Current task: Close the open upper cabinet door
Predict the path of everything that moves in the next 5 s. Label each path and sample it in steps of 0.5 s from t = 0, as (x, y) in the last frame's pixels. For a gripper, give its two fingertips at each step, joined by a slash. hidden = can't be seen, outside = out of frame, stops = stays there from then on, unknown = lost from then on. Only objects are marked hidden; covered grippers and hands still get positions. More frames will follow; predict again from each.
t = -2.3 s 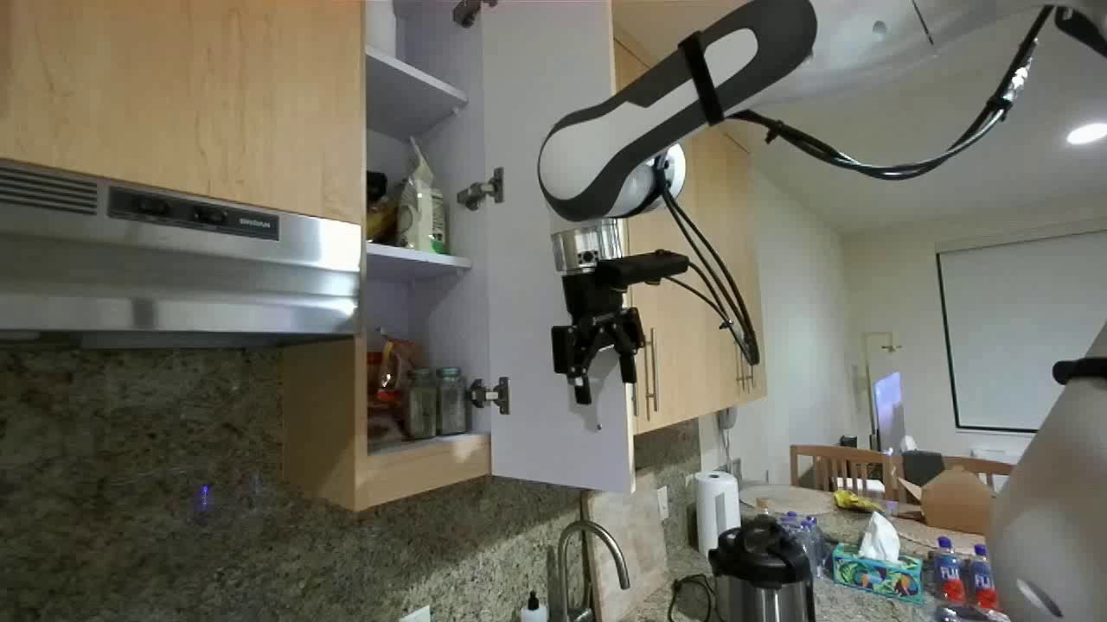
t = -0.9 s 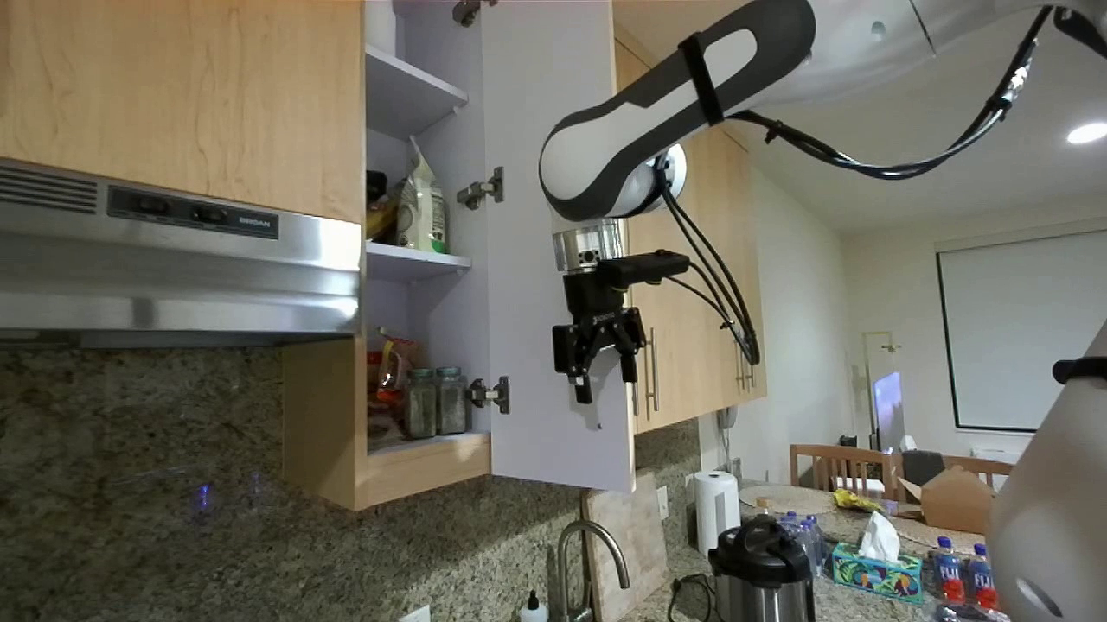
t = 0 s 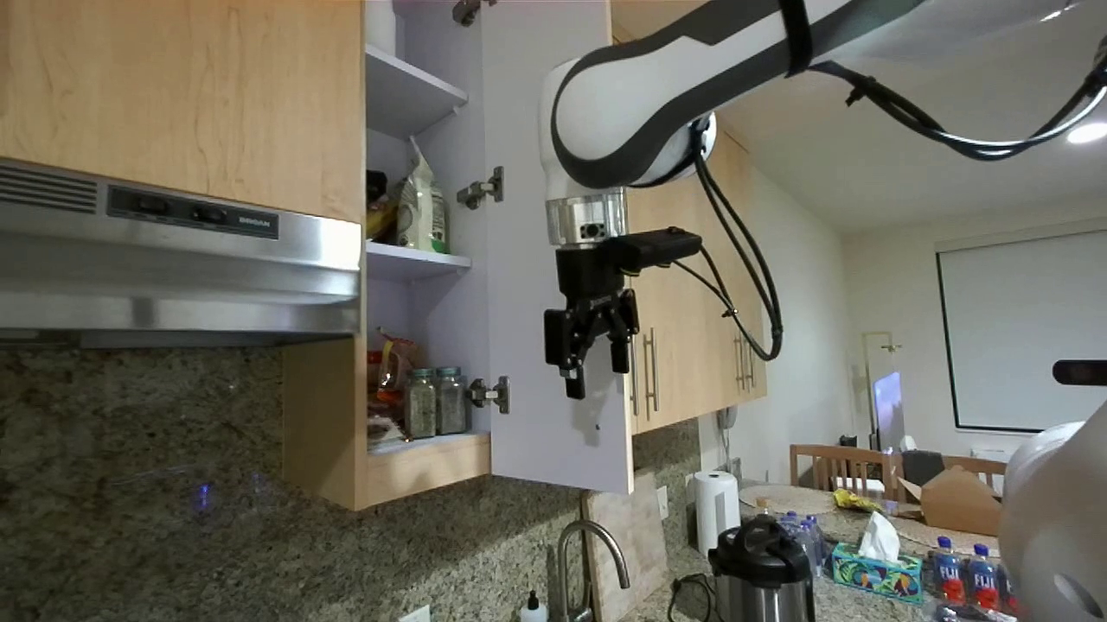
light wood cabinet door: (555, 245) (555, 245) (555, 245) (555, 245) (555, 245) (555, 245) (555, 245) (555, 245) (548, 247) (527, 252) (505, 254)
gripper: (620, 373)/(578, 396) (666, 357)/(619, 376) (728, 323)/(676, 330) (778, 302)/(729, 298) (756, 307)/(717, 309) (742, 306)/(705, 311) (706, 262)/(666, 260) (663, 282)/(623, 274) (641, 268)/(603, 253) (595, 279)/(555, 266) (557, 275)/(516, 264)

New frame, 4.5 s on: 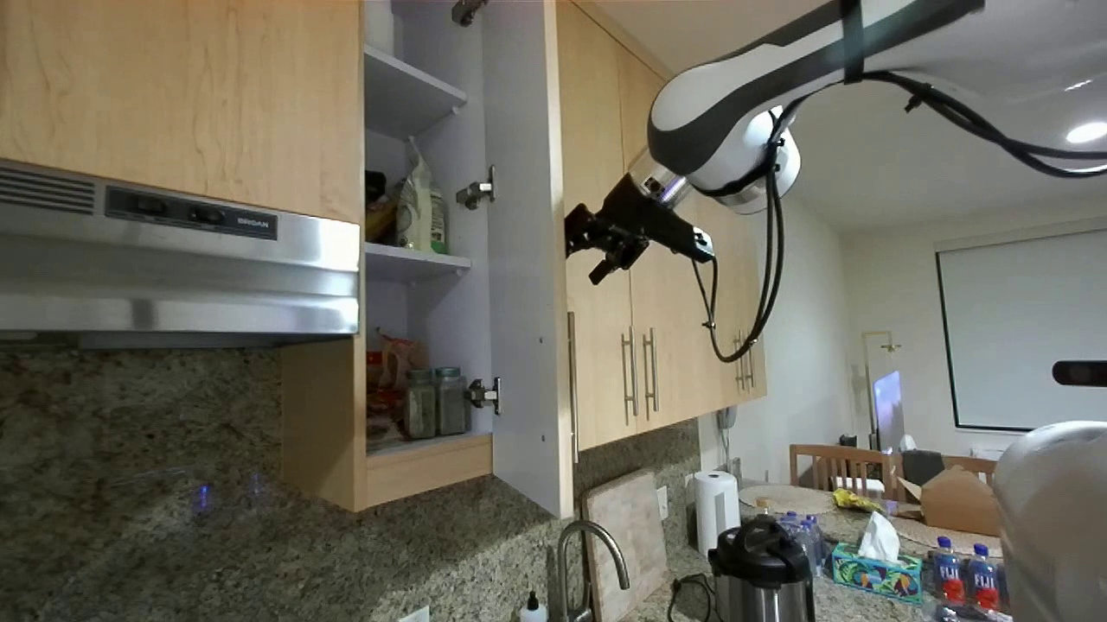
light wood cabinet door: (526, 252) (504, 254) (485, 256) (476, 255) (464, 253) (453, 252) (446, 251) (440, 250) stops
gripper: (592, 281)/(552, 268) (555, 274)/(514, 263) (535, 263)/(494, 251) (519, 260)/(477, 247) (500, 260)/(457, 249) (480, 257)/(436, 247) (465, 255)/(420, 246) (455, 263)/(409, 255) (451, 267)/(405, 259) (498, 284)/(455, 277) (562, 313)/(521, 306)

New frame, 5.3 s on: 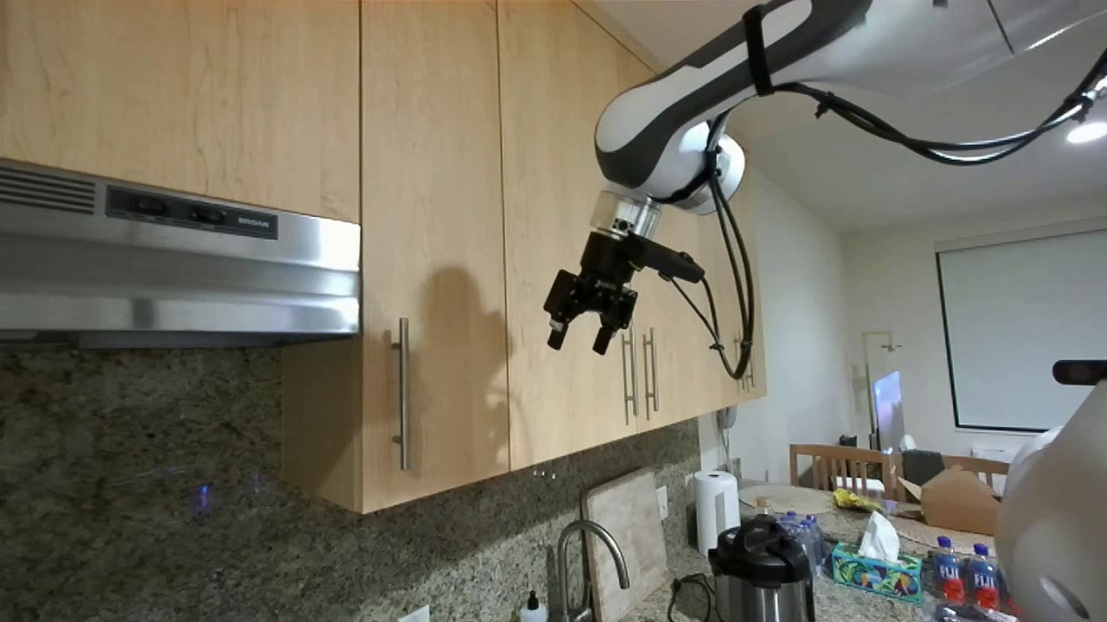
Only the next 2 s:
gripper: (597, 353)/(555, 348) (643, 404)/(601, 407) (686, 428)/(647, 437) (704, 423)/(665, 431) (705, 422)/(666, 430)

